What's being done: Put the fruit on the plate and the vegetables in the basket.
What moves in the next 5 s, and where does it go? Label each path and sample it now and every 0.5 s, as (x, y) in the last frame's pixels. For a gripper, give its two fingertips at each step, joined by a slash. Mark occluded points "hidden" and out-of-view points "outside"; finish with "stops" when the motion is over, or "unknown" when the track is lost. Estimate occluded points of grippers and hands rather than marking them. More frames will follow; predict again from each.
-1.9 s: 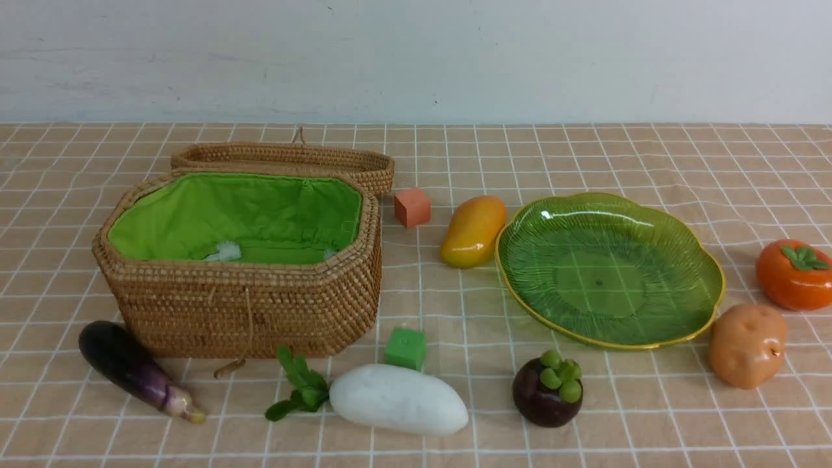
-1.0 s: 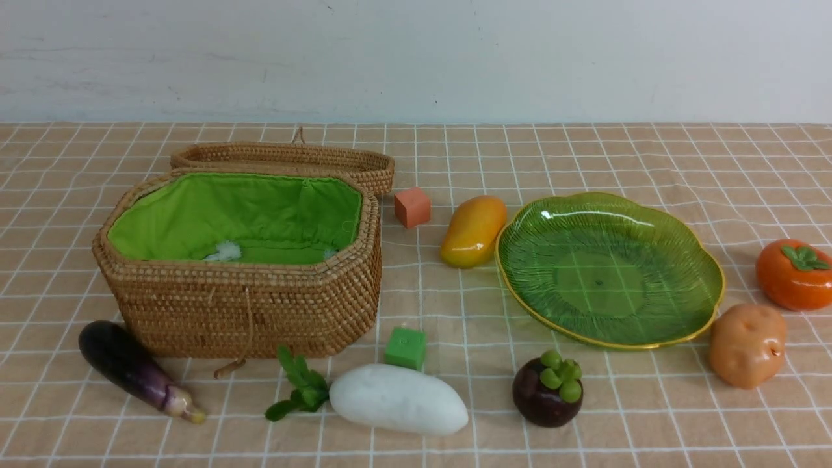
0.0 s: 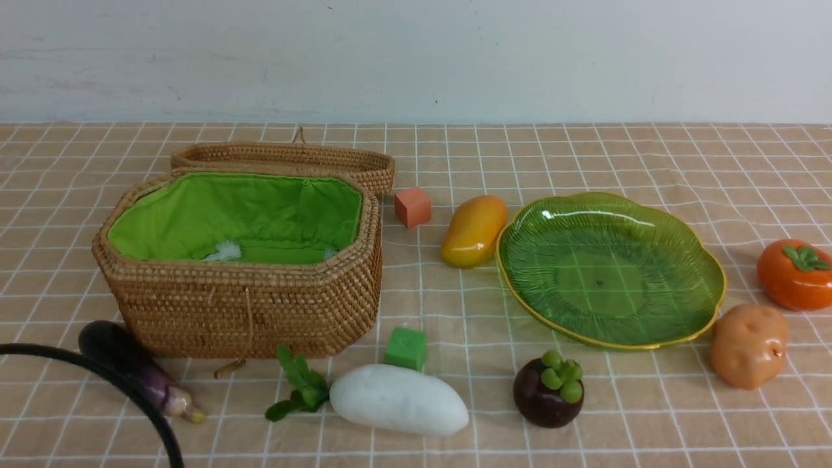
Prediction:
purple eggplant: (137, 371) (137, 371) (137, 371) (137, 371) (137, 371) (129, 370) (120, 329) (121, 126) (198, 172) (276, 257) hidden
robot's left gripper: outside (101, 417)/(101, 417) (111, 392)/(111, 392) (117, 387)/(121, 385) (105, 394)/(168, 358) (121, 403)/(162, 381) (94, 377)/(131, 357) (22, 162)/(73, 179) (216, 188)/(224, 224) (195, 154)/(229, 222) (439, 381)/(432, 418)

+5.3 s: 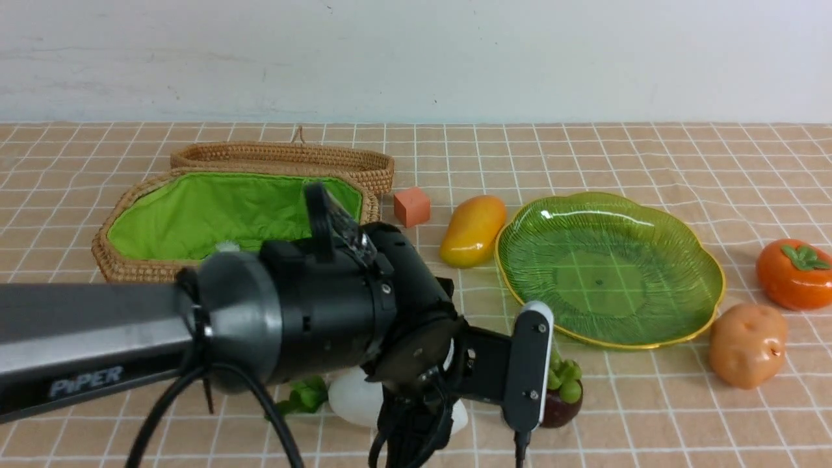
white radish with green leaves: (382, 396) (370, 407) hidden (250, 243) (267, 258) hidden hidden hidden hidden hidden (283, 266)
dark purple mangosteen: (547, 390) (547, 390) (547, 390) (547, 390) (547, 390) (547, 390) hidden hidden hidden hidden (605, 298)
robot's left gripper: (443, 364)/(431, 422) (433, 397)/(422, 447) (335, 182)/(337, 241) (282, 160)/(287, 211) (245, 164)/(286, 217) (544, 371)/(560, 386) (526, 365)/(573, 419) (532, 298)/(584, 338) (593, 268)/(641, 300) (563, 233)/(617, 268) (476, 42)/(476, 42)
robot's right gripper: outside outside outside outside outside outside outside outside outside outside (737, 271)/(762, 272)

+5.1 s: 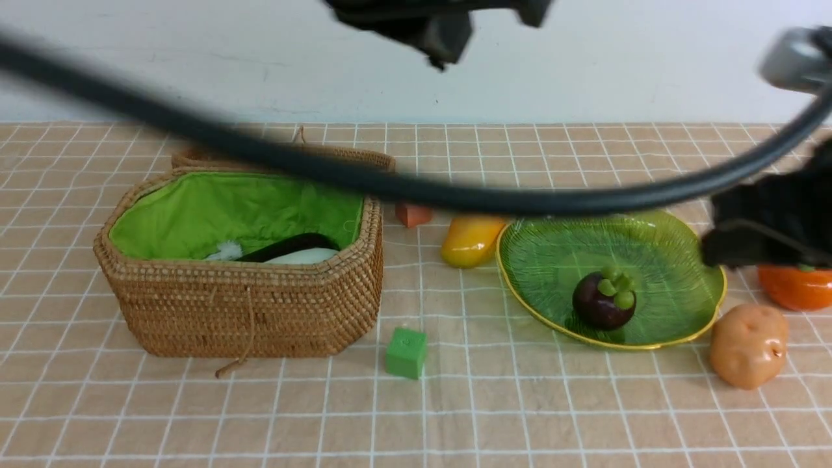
yellow mango: (473, 231) (473, 231) (473, 231) (473, 231) (473, 231) (471, 233) (466, 232) (466, 232) (490, 188) (618, 206) (683, 260)
robot's left gripper: (433, 48)/(433, 48) (216, 306)/(216, 306) (146, 336)/(146, 336) (143, 325)/(143, 325) (143, 325)/(143, 325) (143, 324)/(143, 324) (146, 319)/(146, 319) (146, 320)/(146, 320) (151, 310)/(151, 310) (163, 274)/(164, 274) (166, 267)/(166, 267)
robot's right gripper: (687, 246)/(710, 248) (509, 199)/(529, 197) (450, 189)/(485, 189) (456, 206)/(501, 205) (457, 215)/(501, 214) (448, 222)/(495, 220) (445, 228)/(492, 225) (443, 227)/(487, 223) (454, 186)/(502, 182) (643, 150)/(707, 144) (639, 261)/(693, 268)

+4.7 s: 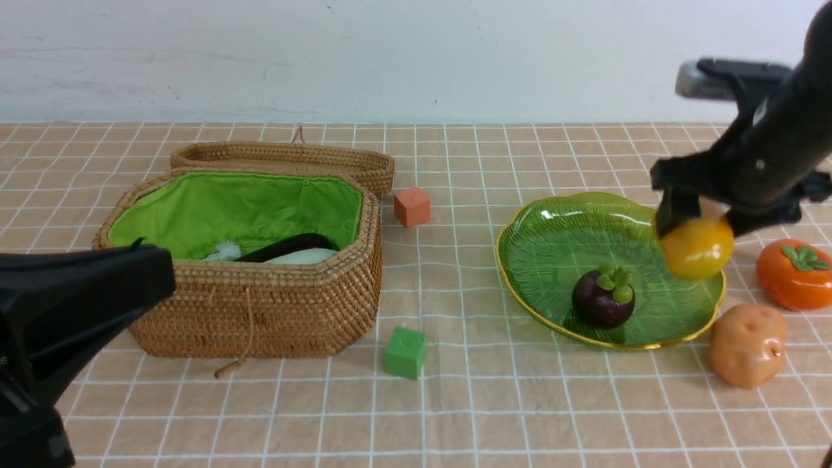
yellow mango: (694, 238) (675, 275) (669, 282) stops
brown potato: (747, 346) (747, 346) (747, 346) (750, 347) (767, 352) (788, 368) (554, 303) (321, 239) (233, 245) (199, 261) (199, 261)
robot's left gripper: (165, 268)/(165, 268) (167, 269)/(167, 269) (175, 279)/(175, 279) (174, 280)/(175, 280) (176, 283)/(176, 283) (176, 285)/(176, 285) (95, 302)/(96, 302) (37, 273)/(37, 273) (98, 244)/(99, 244) (189, 316)/(189, 316) (206, 323)/(206, 323)
robot's right gripper: (660, 230)/(720, 234) (637, 257)/(700, 267) (778, 305)/outside (728, 316)/(789, 345) (741, 330)/(804, 355) (741, 353)/(801, 375) (565, 152)/(618, 156) (214, 176)/(263, 142) (453, 99)/(498, 73) outside (800, 253)/outside

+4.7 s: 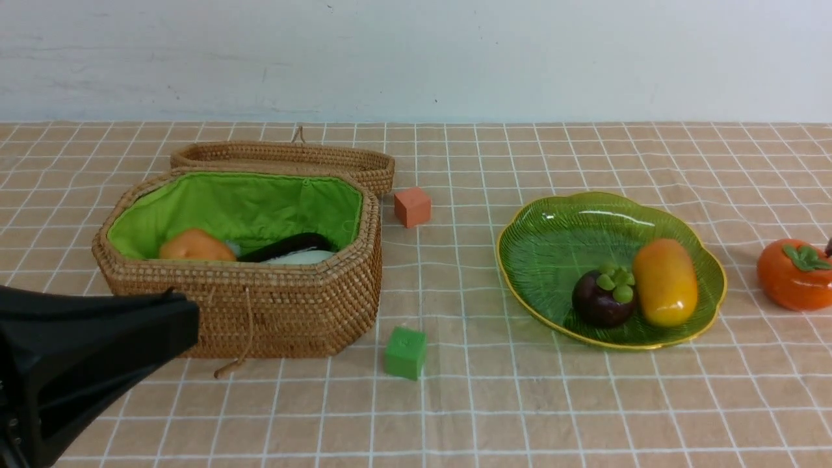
orange persimmon: (796, 274) (790, 273) (799, 255) (816, 225) (607, 186) (571, 199) (583, 211) (620, 226) (629, 226) (624, 228) (621, 229)
robot's left gripper: (190, 319)/(191, 319) (230, 331)/(230, 331) (239, 316)/(239, 316) (239, 316)/(239, 316) (235, 311)/(235, 311) (238, 317)/(238, 317) (241, 317)/(242, 317) (239, 299)/(240, 299) (153, 447)/(153, 448) outside outside
robot's right gripper: outside (796, 259)/outside (755, 260)/(802, 286) (813, 224)/outside (595, 190)/(636, 198) (560, 203)/(600, 207) (570, 222)/(610, 221) (634, 175)/(691, 175) outside outside outside

